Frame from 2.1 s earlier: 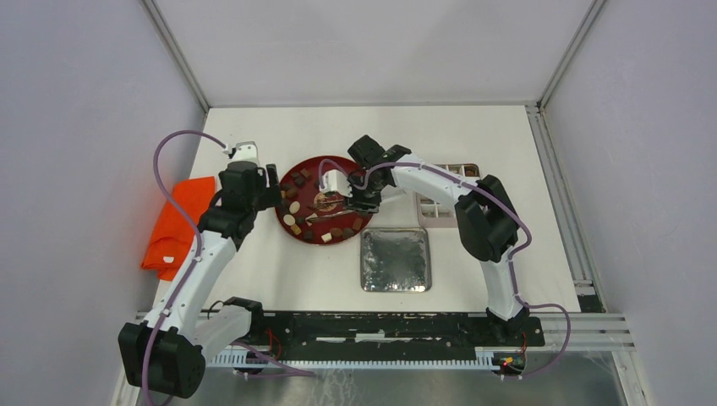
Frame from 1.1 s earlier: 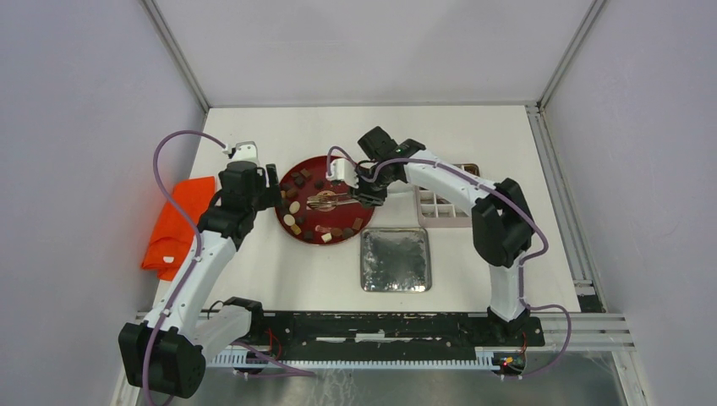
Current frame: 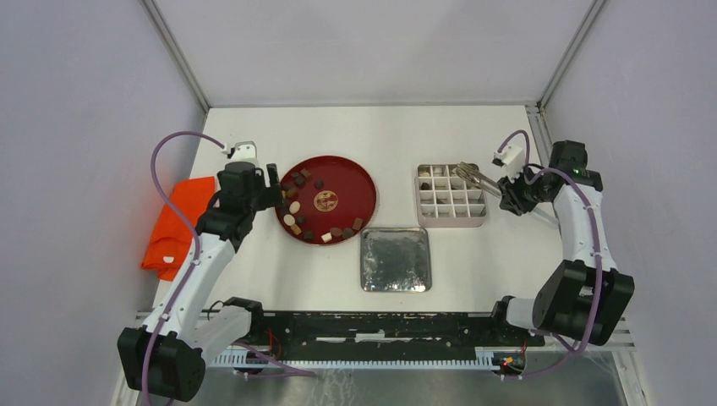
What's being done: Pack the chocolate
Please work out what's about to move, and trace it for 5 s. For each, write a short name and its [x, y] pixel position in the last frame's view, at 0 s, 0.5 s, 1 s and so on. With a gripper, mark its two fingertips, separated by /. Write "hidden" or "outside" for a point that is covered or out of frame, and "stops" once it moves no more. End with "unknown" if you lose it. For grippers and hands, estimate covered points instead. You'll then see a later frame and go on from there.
metal tongs with white handle: [506, 194] [509, 211] [508, 212] [507, 213] [507, 213] [507, 213] [508, 211] [509, 209] [508, 210] [500, 210] [444, 207]
tan chocolate: [462, 169] [460, 191] [459, 194] [459, 195] [459, 196] [459, 196] [460, 195] [460, 194] [459, 196] [457, 199] hidden
robot's right gripper: [500, 205]/[506, 198] [504, 223]/[509, 216] [503, 224]/[508, 218] [503, 226]/[508, 219] [503, 226]/[508, 219] [503, 227]/[509, 219] [504, 227]/[509, 220] [507, 221]/[512, 214] [506, 224]/[512, 215] [501, 224]/[506, 217] [438, 216]/[439, 208]

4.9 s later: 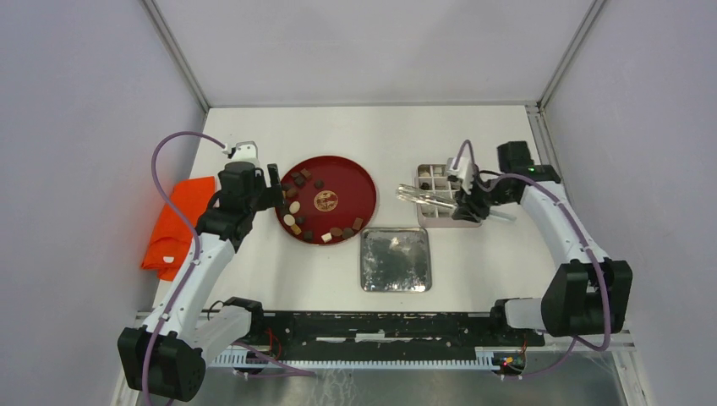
metal tongs with white handle: [456, 205] [405, 215] [377, 220] [374, 222] [371, 223] [384, 219] [427, 209] [469, 199] [505, 199] [522, 211] [521, 213]
white square chocolate: [326, 237] [326, 237] [326, 237] [326, 237] [325, 236] [340, 227] [381, 205] [422, 182] [459, 174] [476, 188] [475, 194]
robot's right gripper: [452, 216]/[454, 208] [390, 234]/[389, 224] [380, 226]/[379, 215] [380, 231]/[378, 220] [380, 229]/[378, 218] [372, 228]/[370, 220] [372, 225]/[371, 217] [421, 199]/[423, 191] [511, 209]/[517, 203] [517, 222]/[523, 216] [515, 225]/[521, 220]

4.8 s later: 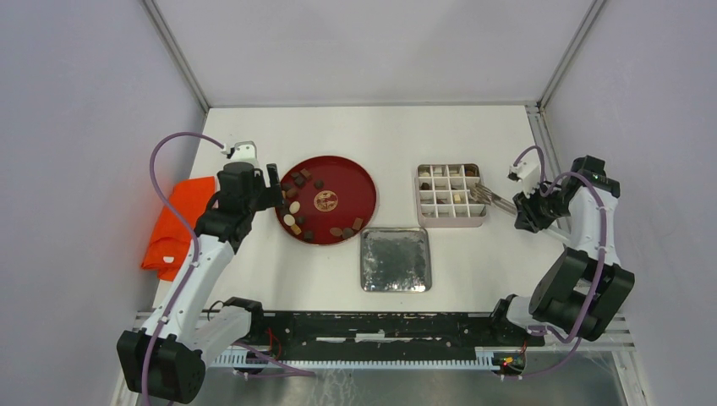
metal tongs with white handle: [521, 213] [521, 214] [520, 214] [487, 211] [418, 208] [372, 214] [356, 213] [348, 213] [347, 214] [346, 214] [382, 212]
dark chocolate piece: [300, 220] [300, 220] [300, 220] [300, 220] [300, 220] [300, 220] [300, 220] [300, 220] [300, 221] [300, 222] [336, 211]
robot's right gripper: [516, 224]/[521, 219] [515, 225]/[521, 219] [514, 226]/[520, 220] [482, 220]/[485, 213] [414, 220]/[414, 211] [372, 217]/[371, 208] [359, 213]/[357, 204] [356, 216]/[354, 204] [351, 217]/[349, 205] [349, 217]/[347, 208] [373, 208]/[372, 199]

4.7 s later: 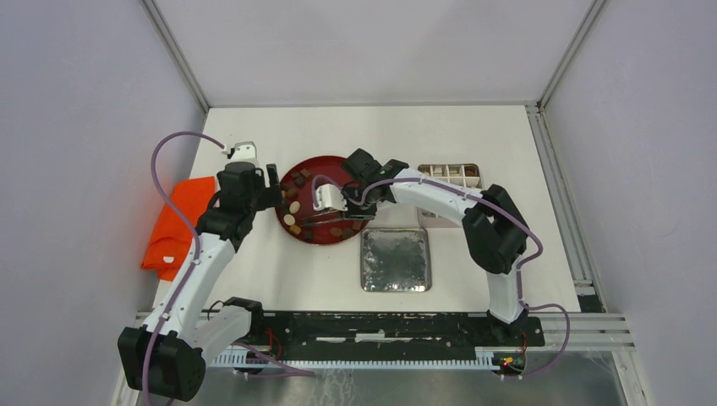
metal tongs with white handle: [345, 214] [414, 210] [476, 209] [482, 221] [482, 223] [482, 223] [481, 222] [479, 213] [417, 214] [370, 223] [357, 227]
dark chocolate piece: [300, 222] [367, 202] [428, 189] [430, 204] [428, 208] [428, 209] [428, 210] [427, 213] hidden hidden hidden
robot's right gripper: [357, 218]/[355, 209] [403, 203]/[404, 194] [476, 218]/[480, 210] [479, 232]/[482, 224] [479, 233]/[482, 225] [478, 233]/[481, 225] [478, 234]/[481, 224] [474, 223]/[477, 214] [413, 222]/[413, 213] [362, 235]/[362, 226] [347, 233]/[348, 224]

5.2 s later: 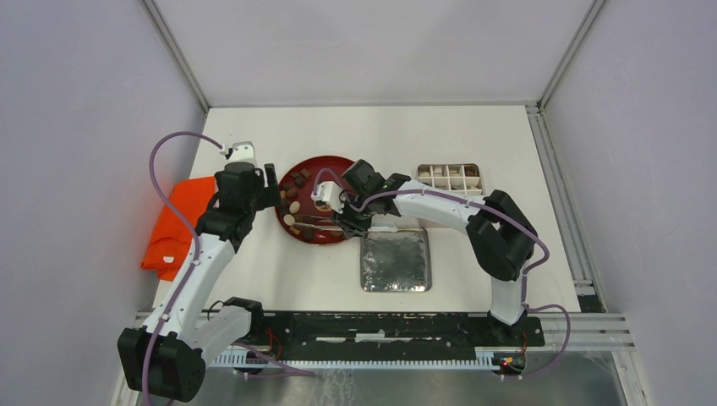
metal tongs with white handle: [356, 228] [355, 228] [355, 229] [353, 226] [391, 208] [462, 210] [498, 215] [501, 217] [502, 218] [502, 218] [496, 214]
caramel chocolate: [296, 229] [296, 229] [295, 228] [294, 223] [337, 199] [409, 195] [443, 200] [445, 206] [446, 209] stops
robot's right gripper: [347, 235]/[349, 226] [345, 237]/[347, 227] [343, 238]/[345, 229] [345, 236]/[346, 227] [382, 218]/[383, 209] [467, 213]/[471, 205] [497, 230]/[499, 222] [499, 228]/[502, 220] [500, 228]/[502, 220] [499, 229]/[502, 220] [492, 224]/[494, 216]

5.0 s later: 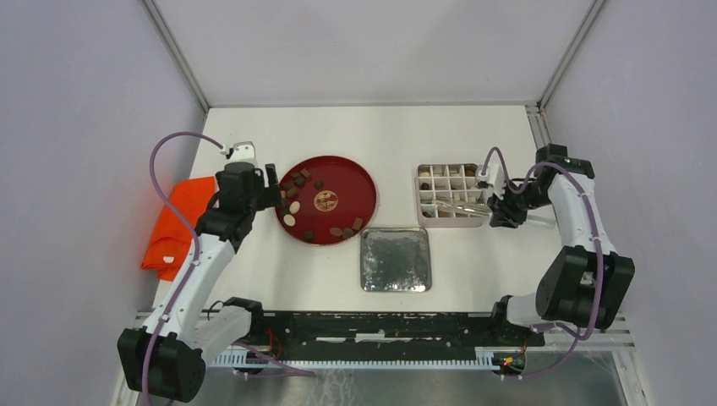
metal tongs with white handle: [495, 213] [417, 207] [374, 182] [363, 183] [362, 184] [361, 184] [360, 187] [366, 190] [386, 197] [451, 193] [511, 211]
small dark chocolate: [318, 184] [318, 184] [318, 184] [318, 184] [318, 184] [318, 184] [318, 184] [323, 184] [337, 188] [405, 172] [468, 186]
robot's right gripper: [489, 223]/[491, 215] [414, 215]/[414, 207] [372, 192]/[374, 184] [366, 194]/[369, 185] [364, 196]/[367, 185] [360, 194]/[363, 184] [361, 196]/[363, 189] [364, 202]/[366, 194] [382, 207]/[384, 198] [446, 204]/[451, 196] [508, 228]/[514, 221]

